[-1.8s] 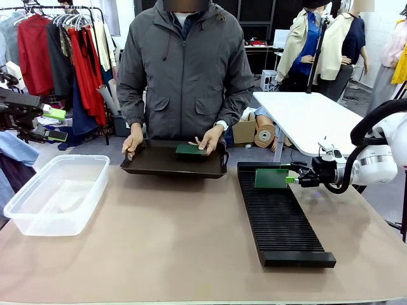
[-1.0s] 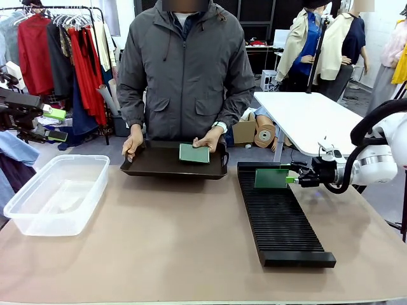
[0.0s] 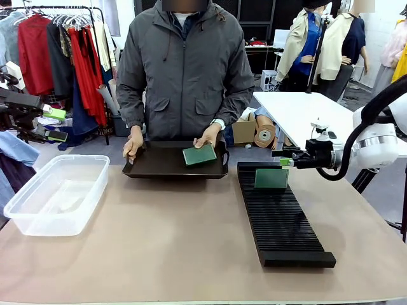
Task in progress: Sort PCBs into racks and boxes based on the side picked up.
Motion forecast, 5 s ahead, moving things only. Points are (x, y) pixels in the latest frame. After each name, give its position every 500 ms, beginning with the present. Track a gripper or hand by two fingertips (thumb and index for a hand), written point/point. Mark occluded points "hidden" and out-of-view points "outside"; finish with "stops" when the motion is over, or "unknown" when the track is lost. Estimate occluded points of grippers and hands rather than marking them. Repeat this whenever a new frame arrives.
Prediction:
green circuit board: (200, 154) (200, 153) (199, 152) (198, 150) (194, 138) (191, 131) (192, 130) (194, 130) (194, 131) (196, 133) (199, 132)
hand on the right: (196, 147)/(195, 141) (196, 146)/(197, 140) (199, 146)/(196, 139) (199, 143)/(194, 136) (195, 130)/(191, 126) (192, 123)/(187, 121) (193, 122)/(186, 121) (194, 122)/(187, 121) (194, 123)/(187, 122) (196, 124)/(189, 123) (199, 124)/(191, 123)
robot's right gripper: (271, 155)/(279, 161) (262, 160)/(270, 154) (265, 152)/(271, 137) (275, 152)/(282, 130) (278, 153)/(284, 129) (278, 153)/(284, 129) (277, 152)/(284, 129) (268, 145)/(273, 123) (254, 142)/(257, 122) (240, 141)/(243, 121) (227, 144)/(229, 123)

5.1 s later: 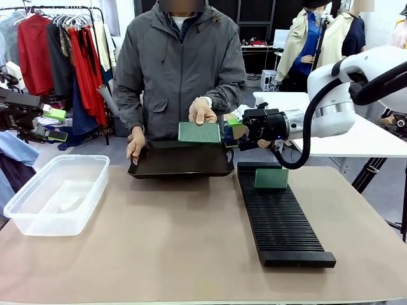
black tray: (181, 159) (180, 159) (179, 159) (179, 159) (179, 160) (179, 160) (179, 160) (178, 161) (178, 161) (176, 160) (173, 159)
hand on the left: (135, 156)/(128, 158) (134, 156)/(127, 158) (134, 155)/(127, 157) (134, 155)/(127, 157) (134, 156)/(127, 158) (133, 156)/(126, 158) (133, 156)/(126, 158) (133, 157)/(126, 158) (133, 157)/(125, 159) (130, 156)/(123, 158) (127, 155)/(120, 157)
hand on the right: (199, 124)/(191, 123) (199, 124)/(191, 123) (198, 124)/(191, 123) (196, 126)/(189, 124) (195, 126)/(188, 124) (195, 124)/(188, 123) (195, 124)/(188, 123) (195, 124)/(188, 123) (195, 124)/(188, 123) (213, 137)/(213, 144) (224, 151)/(224, 158)
robot's right gripper: (225, 144)/(227, 124) (219, 138)/(221, 117) (214, 138)/(216, 117) (209, 137)/(211, 116) (206, 133)/(207, 120) (204, 129)/(204, 127) stops

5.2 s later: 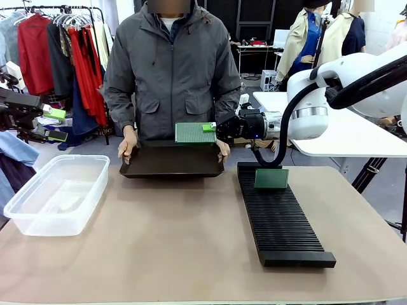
green circuit board: (196, 132) (196, 133) (211, 137) (232, 142) (256, 148) (270, 165) (277, 181) (280, 187) (282, 190) (282, 194) (282, 198)
hand on the left: (127, 155)/(119, 158) (128, 155)/(120, 158) (128, 154)/(120, 158) (128, 154)/(120, 157) (130, 152)/(123, 155) (131, 149)/(125, 153) (132, 147)/(126, 152) stops
robot's right gripper: (203, 130)/(203, 129) (203, 130)/(203, 129) (214, 135)/(214, 135) (241, 139)/(241, 138) (265, 141)/(265, 140) (279, 161)/(279, 161) (285, 178)/(285, 178) (287, 181)/(287, 181) (289, 191)/(289, 191) stops

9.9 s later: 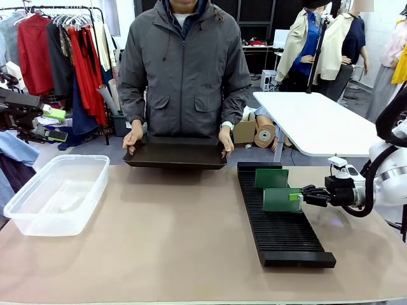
robot's right gripper: (289, 197)/(289, 197) (289, 197)/(289, 197) (288, 198)/(288, 198) (288, 198)/(288, 198) (288, 197)/(291, 201) (289, 192)/(296, 201) (289, 191)/(299, 202) (289, 192)/(299, 202) (289, 192)/(299, 202) (289, 192)/(299, 202) (291, 176)/(303, 185)

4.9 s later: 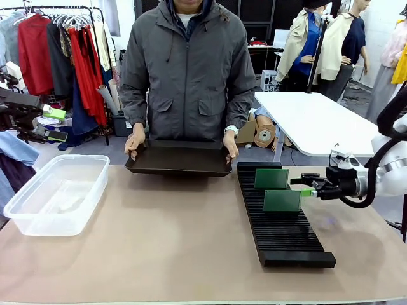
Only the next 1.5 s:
robot's right gripper: (290, 181)/(301, 190) (293, 166)/(308, 168) (295, 152)/(315, 140) (302, 143)/(320, 119)

